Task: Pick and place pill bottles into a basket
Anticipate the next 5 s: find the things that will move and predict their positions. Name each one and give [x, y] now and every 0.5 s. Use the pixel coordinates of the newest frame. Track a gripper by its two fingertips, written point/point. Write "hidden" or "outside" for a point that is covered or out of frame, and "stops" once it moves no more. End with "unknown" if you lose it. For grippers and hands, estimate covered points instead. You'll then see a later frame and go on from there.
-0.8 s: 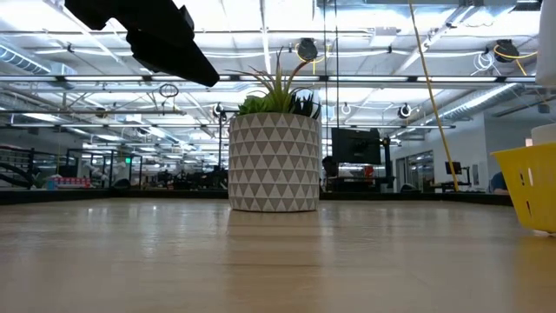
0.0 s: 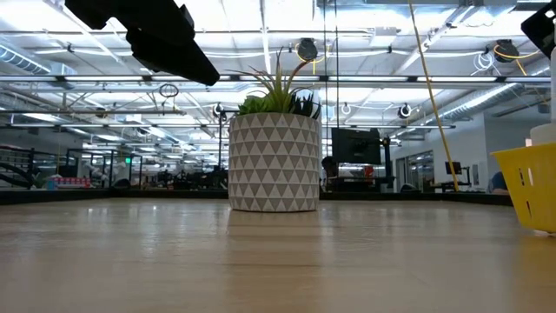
robot's left gripper: [216, 81]/[191, 43] [216, 81]/[191, 44] [216, 81]/[191, 45] [216, 81]/[192, 45] [218, 80]/[193, 46] [229, 67]/[204, 30] outside outside outside outside outside
robot's right gripper: outside outside outside outside outside outside/[536, 32] outside outside outside outside outside/[518, 26]

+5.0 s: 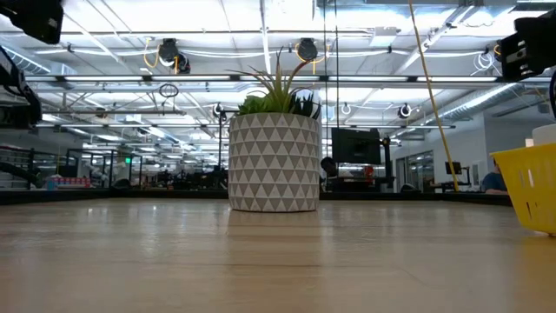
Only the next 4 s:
robot's right gripper: outside/[518, 26] outside/[526, 19] outside/[529, 12] outside/[529, 7] outside/[531, 30] [550, 14]/[502, 39] [554, 12]/[504, 38] stops

